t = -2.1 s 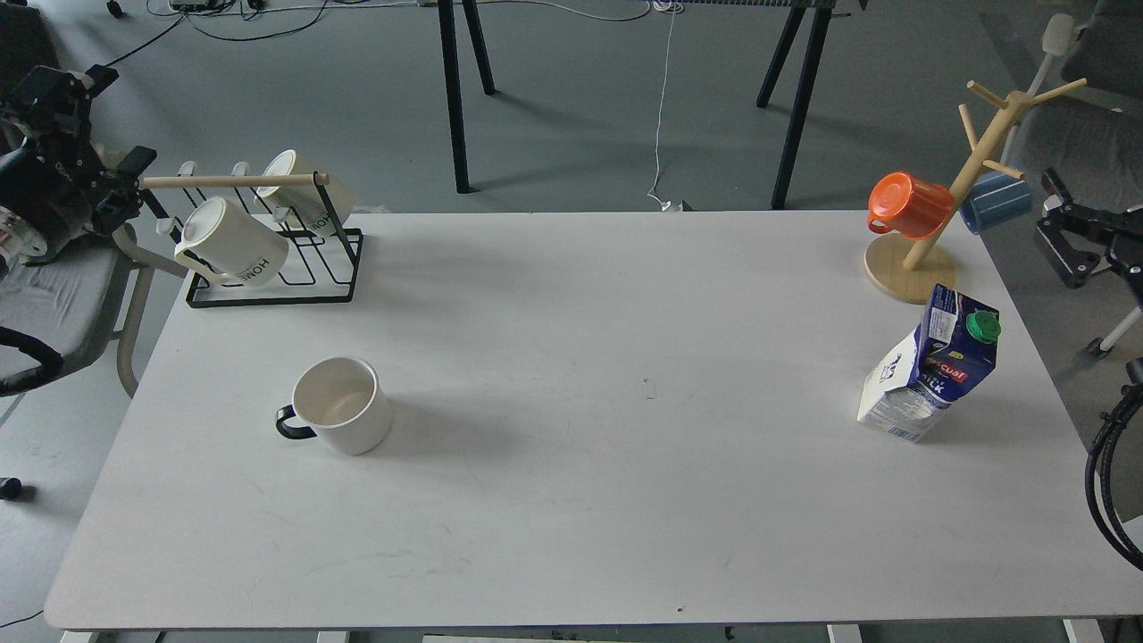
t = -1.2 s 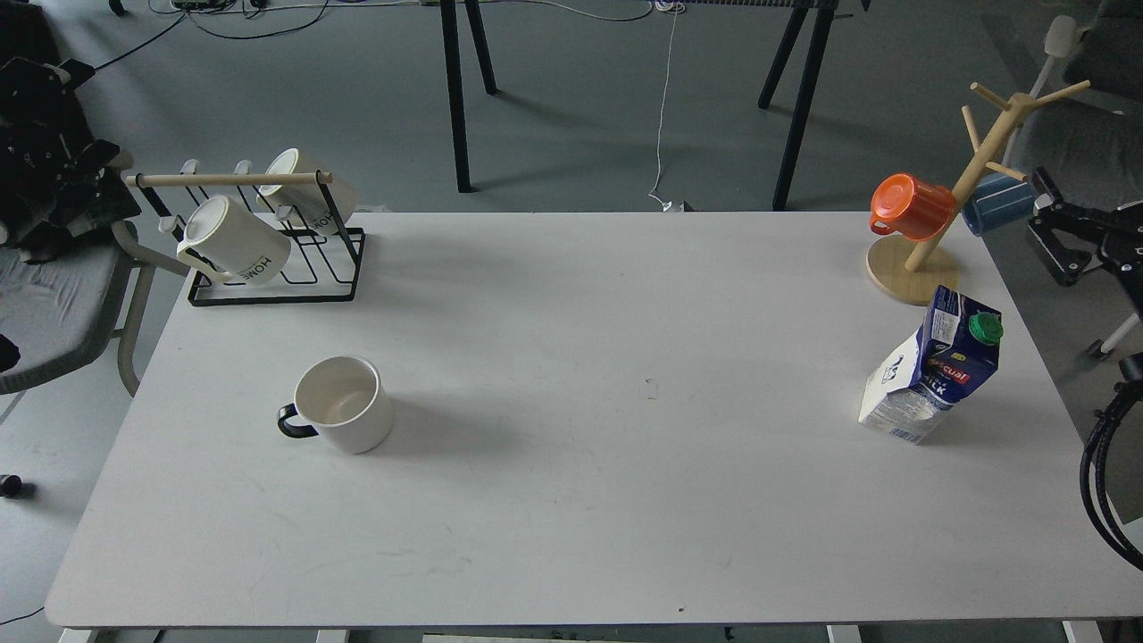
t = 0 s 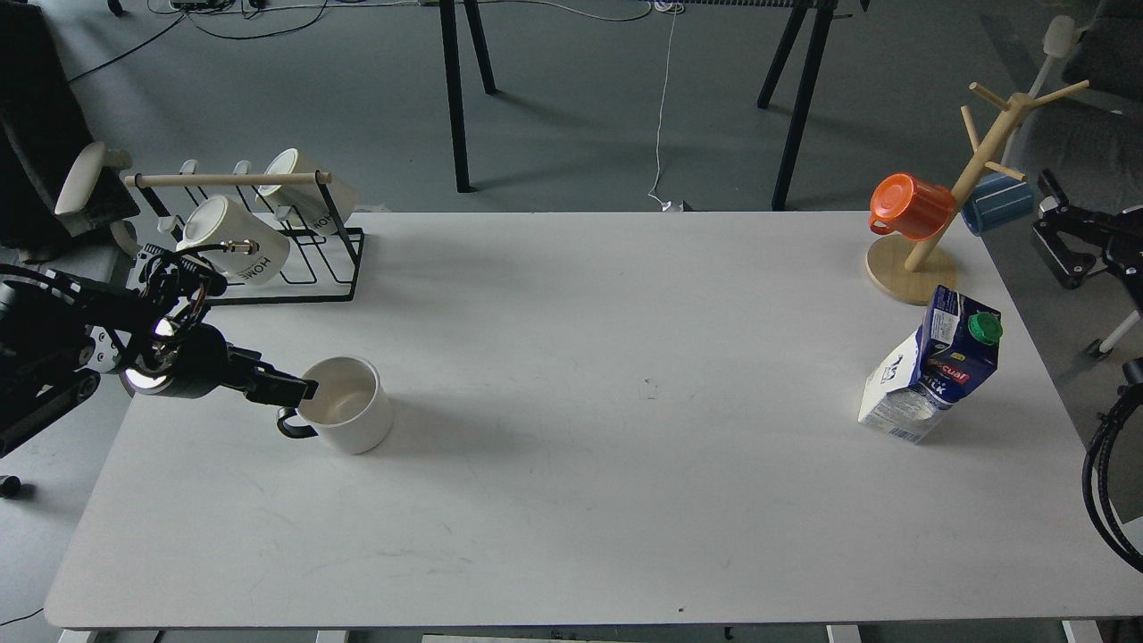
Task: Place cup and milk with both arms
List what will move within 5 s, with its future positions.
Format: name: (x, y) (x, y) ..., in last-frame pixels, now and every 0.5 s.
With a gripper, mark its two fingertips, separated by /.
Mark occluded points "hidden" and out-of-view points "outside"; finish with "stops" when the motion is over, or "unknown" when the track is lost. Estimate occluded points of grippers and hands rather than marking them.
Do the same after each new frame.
white mug with black handle: (341, 405) (341, 405) (341, 405) (341, 405) (370, 382) (476, 353) (561, 395) (583, 404) (590, 406) stops
robot's left gripper: (315, 390)/(262, 364) (339, 397)/(289, 374) (330, 390)/(319, 385) (330, 387)/(328, 386) (334, 346)/(332, 344) (473, 334)/(471, 333) (554, 370)/(553, 368) (578, 386)/(565, 374) (588, 376)/(557, 354) (434, 48)/(427, 95) (177, 94)/(215, 155)
robot's right gripper: outside/(1045, 175) outside/(1047, 179) outside/(1048, 178) outside/(1048, 182) outside/(1049, 181) outside/(1051, 178) outside/(1049, 184) outside/(1050, 187) outside/(1053, 190) outside/(1110, 156) outside/(1076, 367)

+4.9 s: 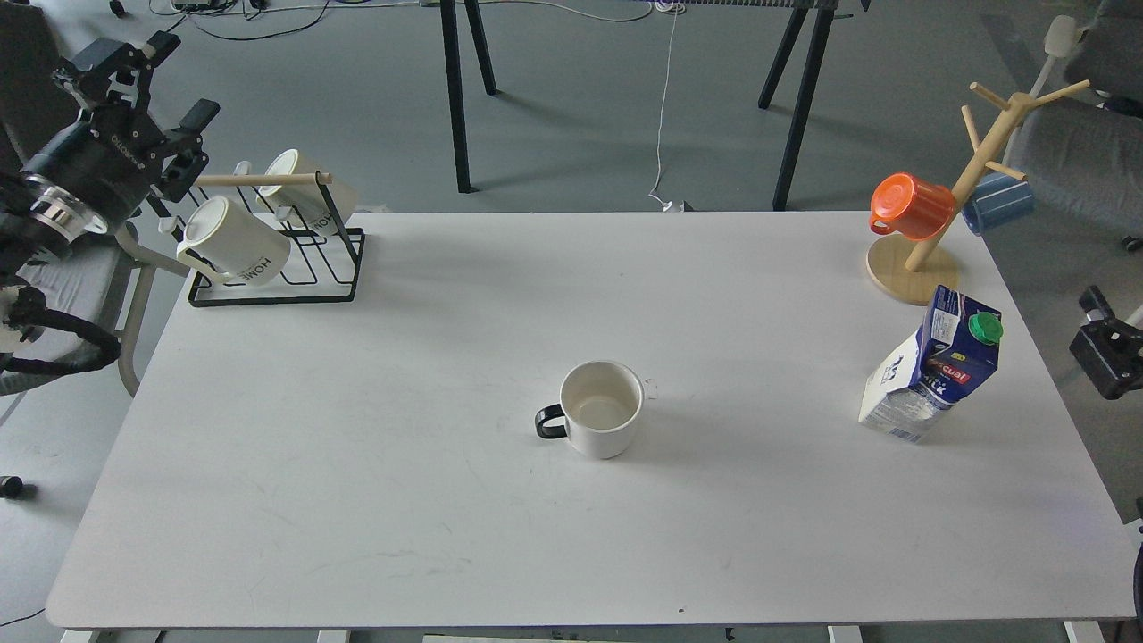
blue and white milk carton: (929, 364) (929, 364) (929, 364) (929, 364) (929, 364) (929, 364) (933, 366) (919, 364) (855, 332) (736, 356) (709, 378)
robot's left gripper: (177, 49)/(217, 112) (195, 113)/(232, 173) (208, 133)/(242, 192) (214, 156)/(248, 214) (215, 168)/(248, 226) (221, 188)/(253, 245) (224, 197)/(256, 253) (224, 202)/(255, 258) (226, 205)/(257, 261) (219, 218)/(249, 274) (219, 219)/(249, 275)
robot's right gripper: outside/(1092, 289) (1097, 490)/(1009, 493) (999, 453)/(920, 452) (988, 405)/(910, 403) (962, 392)/(885, 391) (961, 376)/(885, 374) (963, 365)/(907, 362) (943, 363)/(914, 362) (866, 308)/(837, 313) (751, 344)/(725, 354) (722, 368)/(695, 379)

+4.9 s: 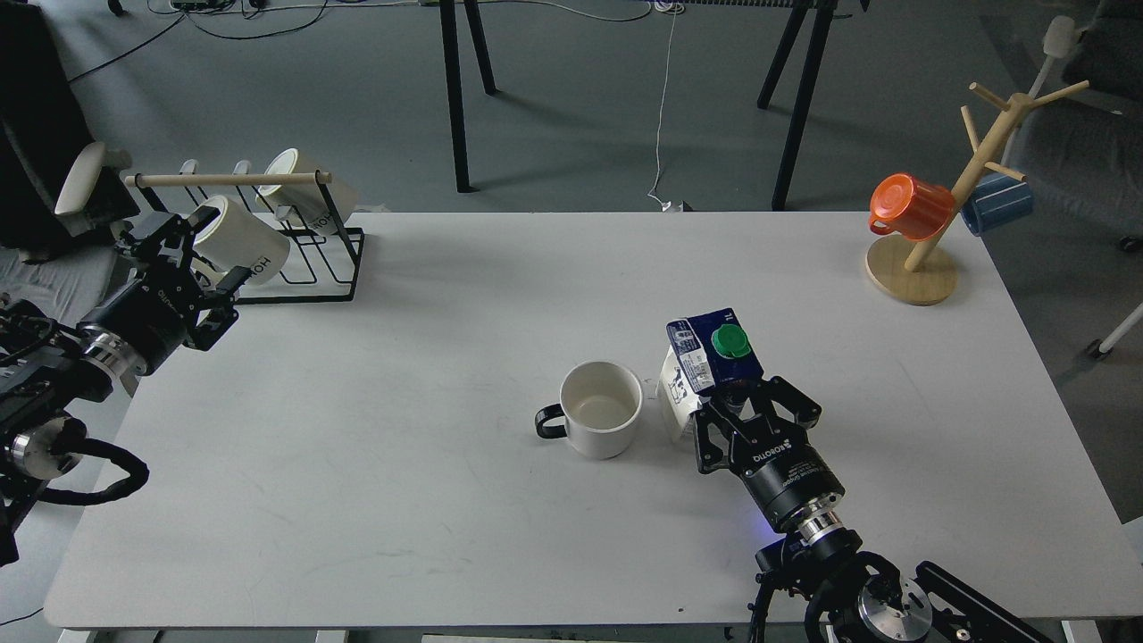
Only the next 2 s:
robot's right gripper: (725, 364)/(698, 376) (728, 371)/(686, 389) (746, 376)/(678, 405) (763, 417)/(696, 447) (909, 450)/(833, 486)

